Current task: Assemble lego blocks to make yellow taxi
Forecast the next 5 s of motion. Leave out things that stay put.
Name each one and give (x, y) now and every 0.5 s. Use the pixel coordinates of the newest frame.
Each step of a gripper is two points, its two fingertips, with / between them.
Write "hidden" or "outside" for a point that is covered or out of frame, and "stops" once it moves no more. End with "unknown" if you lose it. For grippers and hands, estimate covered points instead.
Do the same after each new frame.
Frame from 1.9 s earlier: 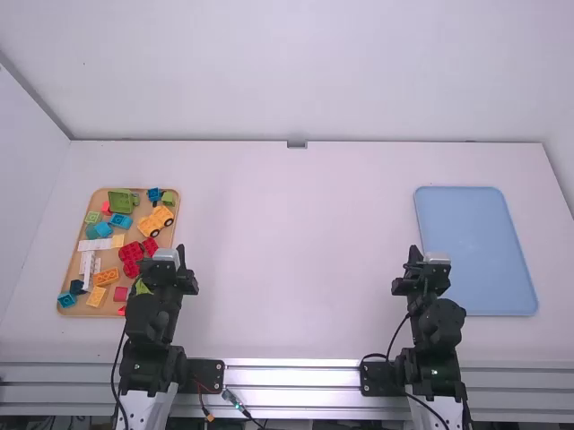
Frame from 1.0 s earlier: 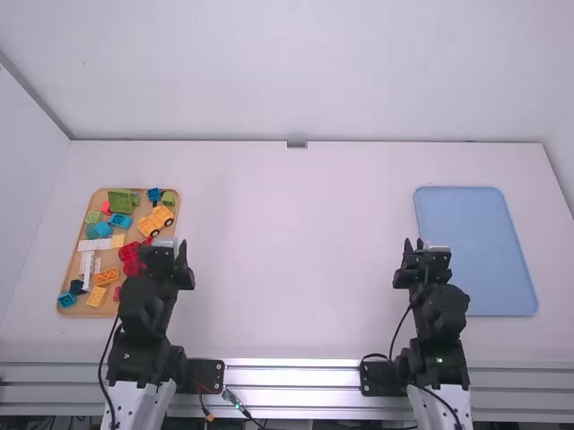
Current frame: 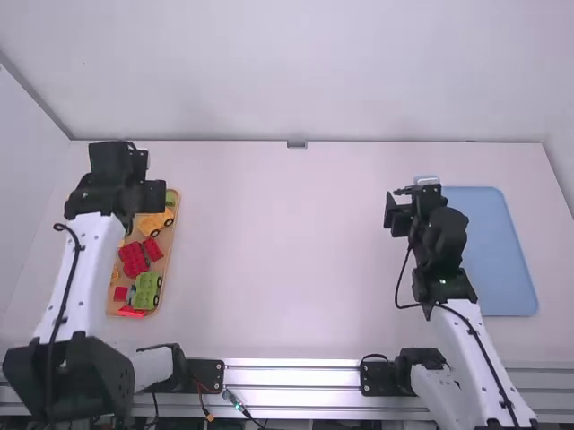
yellow lego car base with wheels: (155, 221) (155, 221) (155, 221) (155, 221) (155, 221) (156, 221) (156, 221) (163, 206) (211, 213) (279, 240) (284, 247)
robot's left gripper: (122, 192)/(157, 193) (115, 184)/(153, 192) (126, 203)/(157, 216) (120, 206)/(150, 217) (131, 209)/(155, 224) (138, 215)/(159, 230) (144, 222)/(159, 233) (143, 222)/(157, 230) (201, 190)/(212, 203) (289, 247)/(289, 266) (286, 243)/(288, 275)
robot's right gripper: (387, 192)/(421, 187) (367, 179)/(406, 170) (361, 175)/(401, 164) (360, 176)/(400, 165) (360, 180)/(400, 169) (360, 180)/(400, 170) (360, 179)/(400, 169) (360, 178)/(400, 170) (360, 176)/(400, 167) stops

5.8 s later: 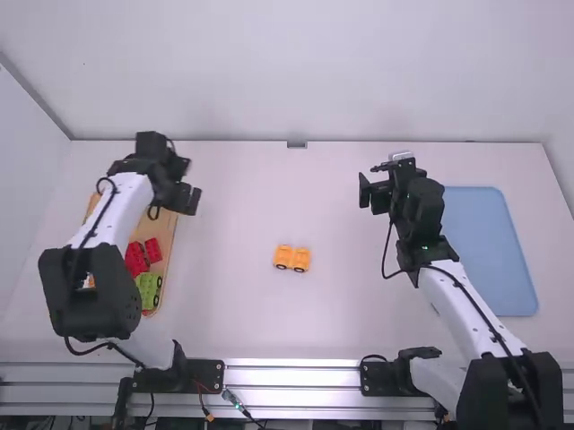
small pale yellow lego block: hidden (117, 241) (117, 241) hidden hidden hidden hidden hidden (256, 241) hidden (252, 261)
robot's left gripper: (154, 197)/(190, 205) (108, 237)/(139, 230) (111, 240)/(130, 236) (116, 243)/(132, 240) (116, 243)/(132, 239) (121, 240)/(129, 238) (176, 204)/(184, 204) (248, 230)/(257, 229) (251, 248)/(256, 240) (252, 258)/(254, 250) (248, 271)/(256, 239)

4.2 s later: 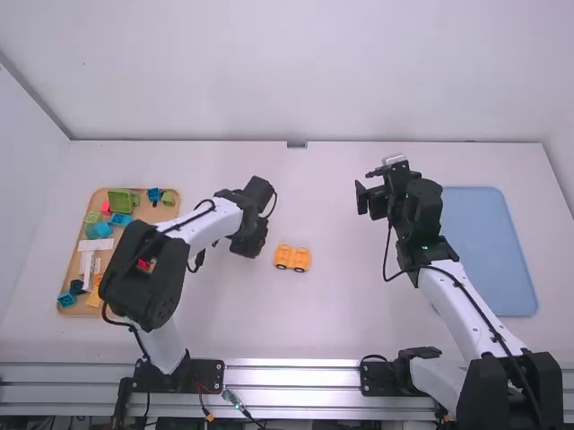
small pale yellow lego block: hidden hidden (252, 261) (252, 261) (252, 261) (252, 261) (252, 261) (252, 260) (252, 259) (253, 252) (254, 245)
robot's left gripper: (254, 251)/(257, 243) (251, 259)/(253, 251) (248, 271)/(256, 239) (232, 210)/(268, 211) (239, 204)/(235, 238) (247, 226)/(242, 260) (254, 238)/(249, 271) (256, 248)/(252, 272) (255, 256)/(254, 265) (256, 246)/(255, 255) (256, 244)/(255, 254)
robot's right gripper: (356, 181)/(395, 169) (356, 183)/(395, 171) (356, 183)/(395, 171) (356, 182)/(395, 170) (357, 178)/(396, 166) (357, 176)/(396, 168) (345, 180)/(384, 170) (346, 182)/(384, 172) (344, 182)/(382, 172) (313, 233)/(330, 201) (302, 258)/(308, 227)

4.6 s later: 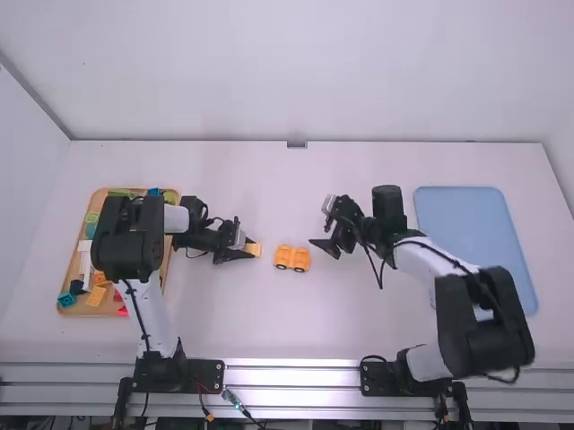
yellow lego car base with wheels: (291, 258) (291, 260) (290, 261) (290, 262) (289, 258) (289, 255) (290, 254) (289, 253) (288, 251) (287, 248) (287, 245)
small pale yellow lego block: (253, 250) (254, 244) (255, 238) (256, 234) (256, 234) (261, 236) (264, 236) (264, 237) (268, 239) (275, 240) (281, 240)
robot's left gripper: (256, 245)/(255, 255) (257, 244)/(256, 254) (259, 232)/(258, 241) (259, 230)/(258, 239) (259, 231)/(258, 240) (264, 233)/(263, 242) (266, 233)/(265, 242) (267, 235)/(266, 243) (277, 239)/(275, 248) (279, 241)/(278, 250) (282, 237)/(281, 245)
robot's right gripper: (310, 241)/(322, 208) (300, 261)/(306, 231) (295, 264)/(299, 234) (286, 268)/(300, 236) (285, 270)/(301, 244) (292, 271)/(300, 244) (294, 269)/(297, 240) (292, 264)/(293, 237) (290, 263)/(289, 243) (288, 259)/(288, 240) (287, 254)/(288, 235)

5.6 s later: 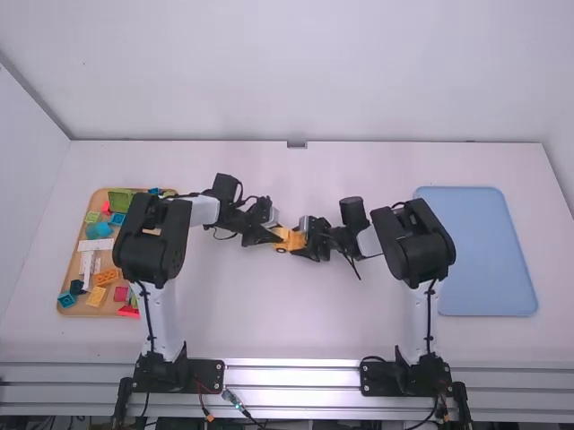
robot's left gripper: (282, 230)/(282, 239) (284, 233)/(284, 242) (285, 233)/(285, 242) (285, 233)/(284, 242) (283, 232)/(282, 241) (284, 234)/(284, 244) (284, 234)/(283, 249) (283, 226)/(281, 252) (284, 214)/(282, 246) (283, 227)/(283, 227) (283, 231)/(283, 231)

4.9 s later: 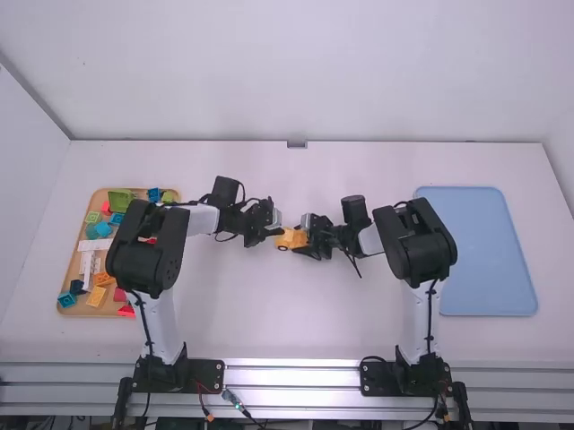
robot's left gripper: (283, 232)/(283, 232) (282, 233)/(282, 233) (286, 237)/(286, 237) (285, 241)/(285, 241) (285, 244)/(285, 244) (268, 226)/(269, 230) (200, 187)/(224, 210) (126, 235)/(157, 211) (115, 277)/(115, 238) (93, 286)/(88, 248) (110, 312)/(90, 285)
robot's right gripper: (293, 249)/(295, 230) (292, 249)/(294, 230) (292, 253)/(293, 233) (292, 254)/(293, 235) (292, 256)/(292, 237) (292, 257)/(292, 237) (294, 261)/(297, 231) (305, 244)/(313, 211) stops

